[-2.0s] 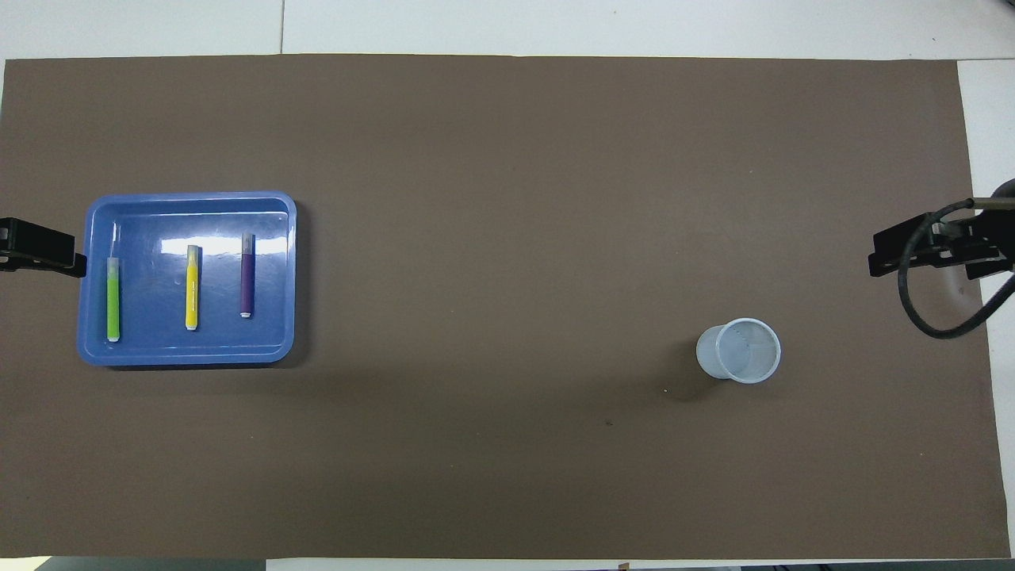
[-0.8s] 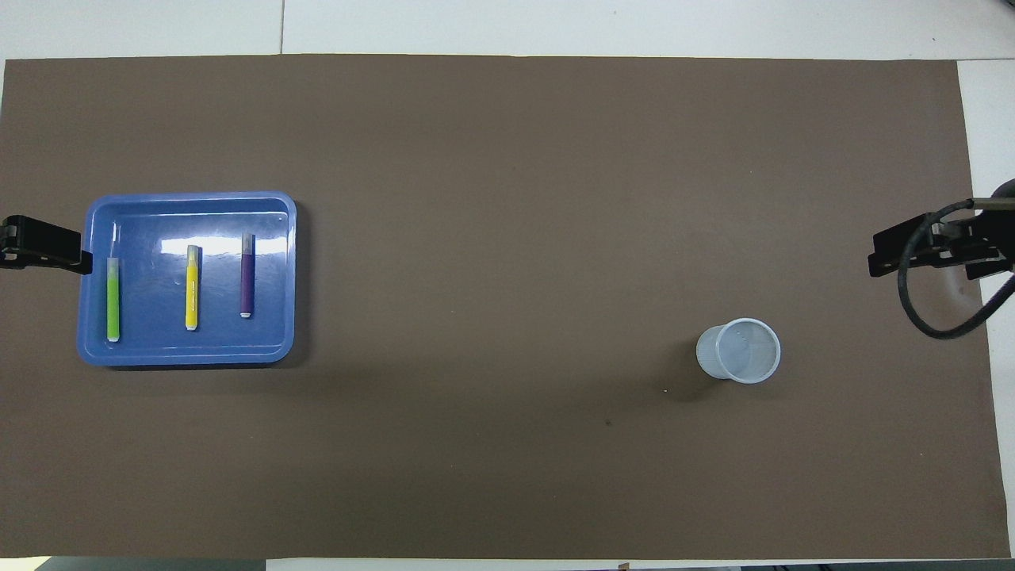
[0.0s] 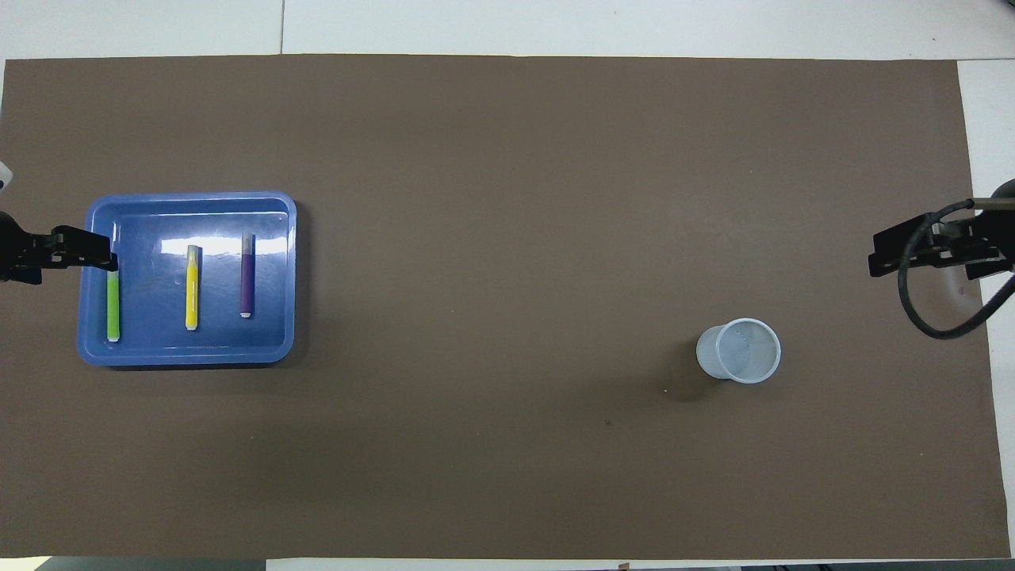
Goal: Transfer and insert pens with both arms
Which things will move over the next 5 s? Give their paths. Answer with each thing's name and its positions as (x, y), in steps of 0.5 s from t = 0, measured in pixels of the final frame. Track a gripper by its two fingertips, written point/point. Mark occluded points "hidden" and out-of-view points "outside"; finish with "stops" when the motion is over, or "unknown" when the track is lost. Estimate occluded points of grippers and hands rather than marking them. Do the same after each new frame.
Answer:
green pen: (113, 300) (113, 300) (113, 300) (113, 300) (113, 300) (113, 300) (119, 300) (132, 298) (133, 297) (134, 280) (214, 262)
robot's left gripper: (110, 261)/(39, 273) (129, 261)/(68, 268) (148, 265)/(90, 272) (149, 273)/(93, 280) (150, 273)/(93, 280) (153, 278)/(100, 285) (154, 282)/(111, 287) (140, 281)/(126, 283) (138, 281)/(128, 282) (131, 261)/(120, 264) (201, 237)/(192, 247)
robot's right gripper: (972, 270)/(879, 267) (971, 270)/(879, 267) (945, 286)/(853, 287) (863, 303)/(787, 302) (797, 313)/(731, 304) (713, 333)/(659, 309) (631, 341)/(575, 305) (620, 343)/(565, 306) (590, 342)/(534, 303) (580, 350)/(523, 312) (580, 351)/(523, 312)

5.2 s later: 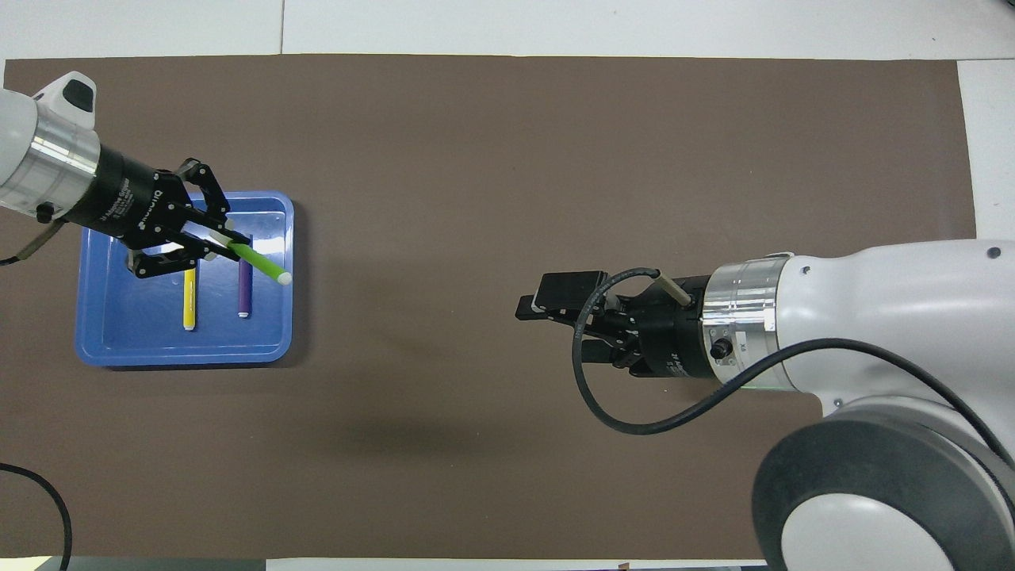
green pen: (249, 257) (350, 282) (401, 300) (412, 308) (417, 314) (418, 314) (417, 314) (513, 315) (657, 314) (734, 321) (743, 334)
robot's left gripper: (241, 240)/(234, 252) (357, 279)/(352, 293) (385, 290)/(382, 305) (401, 297)/(398, 312) (406, 304)/(403, 319) (405, 304)/(402, 319) (404, 303)/(401, 318) (376, 256)/(363, 334) (291, 246)/(266, 319) (208, 261)/(161, 311) (191, 250)/(137, 273)
robot's right gripper: (579, 351)/(523, 311) (521, 378)/(463, 329) (503, 371)/(444, 325) (469, 347)/(421, 310) (462, 333)/(424, 303) (454, 325)/(430, 306) (448, 321)/(437, 312) (497, 325)/(484, 319) (731, 301)/(717, 303) (768, 316)/(755, 320) (779, 323)/(766, 327)

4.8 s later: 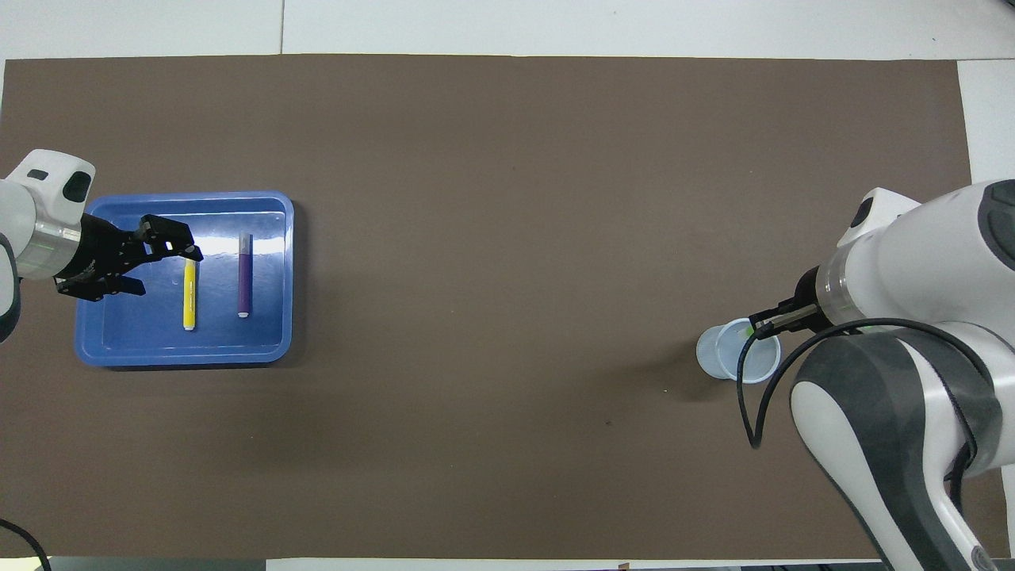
green pen: (745, 333) (739, 338) (736, 357) (740, 358) (741, 358) hidden hidden hidden hidden (741, 358) (741, 358)
yellow pen: (190, 287) (190, 287) (190, 287) (190, 287) (188, 287) (184, 289) (205, 289) (262, 303) (320, 324) (363, 329) (373, 333)
robot's left gripper: (195, 254)/(142, 285) (197, 256)/(141, 263) (215, 266)/(162, 268) (207, 268)/(175, 269) (196, 268)/(187, 268) (189, 264)/(179, 266) (200, 259)/(190, 266) (252, 278)/(245, 290) (322, 317)/(317, 332) (361, 318)/(358, 333) (360, 325)/(357, 340)
robot's right gripper: (780, 320)/(768, 324) (793, 322)/(752, 335) (826, 304)/(754, 326) (805, 315)/(731, 335) (743, 339)/(675, 318) (619, 340)/(559, 289) (517, 371)/(460, 313) (500, 378)/(445, 318) (469, 397)/(414, 335) (438, 423)/(374, 372) (437, 392)/(378, 344)

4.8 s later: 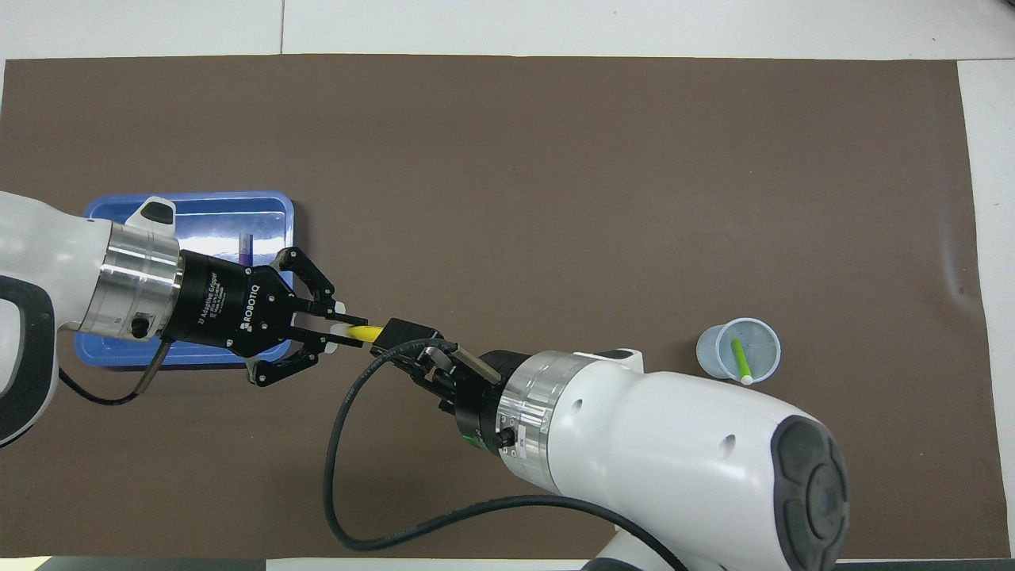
yellow pen: (373, 333) (373, 334) (373, 336) (374, 336) (376, 338) (409, 349) (519, 354) (668, 341) (734, 344) stops
robot's left gripper: (360, 324)/(357, 339) (360, 325)/(357, 340) (360, 325)/(357, 339) (360, 325)/(357, 339) (362, 326)/(358, 341) (358, 297)/(345, 360) (338, 287)/(310, 364) (246, 288)/(196, 334) (229, 264)/(173, 281) (249, 266)/(197, 270) (266, 264)/(220, 266)
robot's right gripper: (442, 398)/(381, 348) (420, 383)/(374, 347) (417, 370)/(376, 337) (416, 351)/(391, 329) (407, 342)/(395, 332) (423, 353)/(411, 344) (558, 346)/(544, 344) (742, 304)/(729, 309) (774, 331)/(761, 336) (767, 335)/(753, 342) (799, 323)/(742, 352)

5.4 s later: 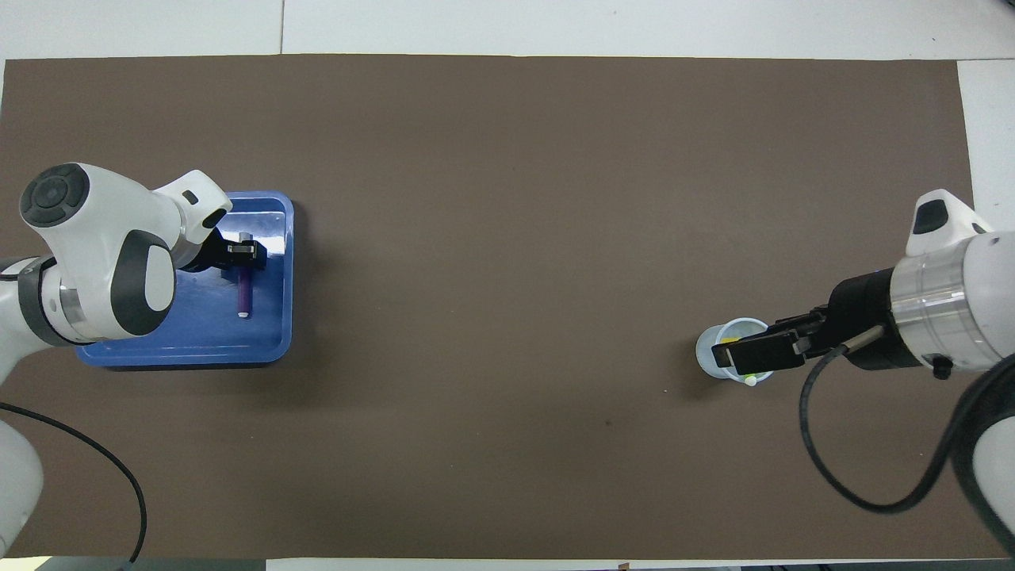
purple pen: (244, 276) (241, 276) (227, 275) (215, 277) (284, 308) (360, 330) (398, 336) (402, 341) stops
robot's left gripper: (262, 261)/(228, 262) (249, 259)/(240, 259) (236, 255)/(227, 255) (220, 248)/(209, 253) (284, 289)/(275, 300) (361, 319)/(356, 333) (381, 327)/(379, 342) (390, 335)/(388, 350) (391, 335)/(390, 350) stops
robot's right gripper: (779, 334)/(720, 356) (708, 350)/(647, 339) (659, 354)/(595, 332) (585, 364)/(521, 328) (571, 369)/(511, 326) (531, 379)/(470, 334) (486, 384)/(423, 345) (467, 356)/(417, 322) (451, 359)/(408, 332) (442, 355)/(414, 337) (433, 350)/(421, 343)

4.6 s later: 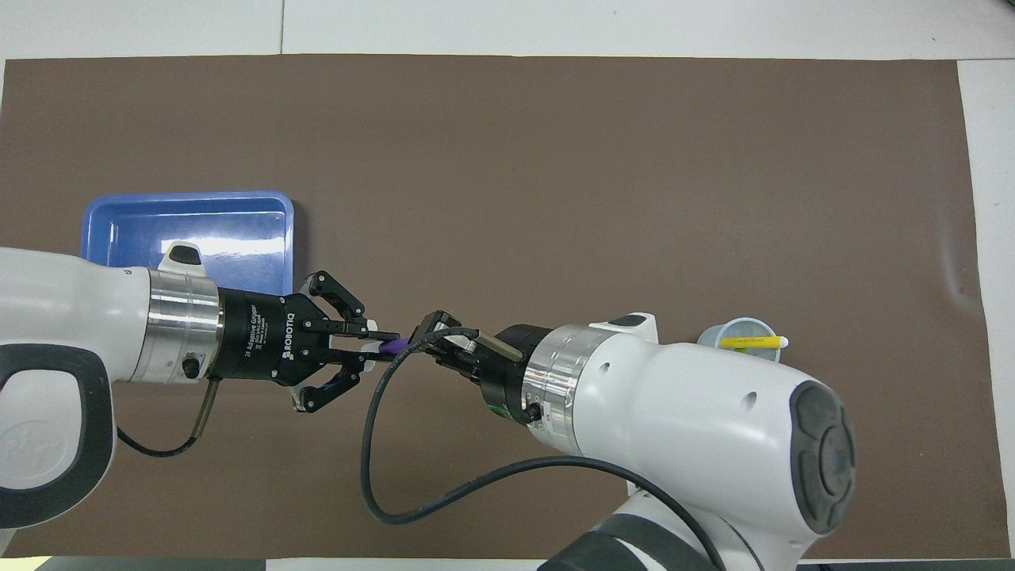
purple pen: (404, 347) (403, 349) (429, 368) (585, 345) (700, 339) (734, 338) hidden (739, 343) stops
robot's left gripper: (392, 339)/(392, 354) (394, 343)/(393, 357) (396, 318)/(392, 385) (379, 298)/(373, 383) (365, 278)/(358, 362) (302, 250)/(267, 322) (174, 250)/(100, 291) (75, 289)/outside (95, 267)/(7, 271) (92, 275)/(2, 279) (99, 275)/(10, 278)
robot's right gripper: (441, 354)/(415, 337) (433, 351)/(421, 343) (443, 370)/(430, 363) (612, 335)/(597, 335) (734, 307)/(721, 314) (766, 321)/(755, 329) (780, 328)/(770, 336) (790, 318)/(757, 344) (839, 282)/(768, 327) (960, 270)/(869, 294) (963, 277)/(875, 286)

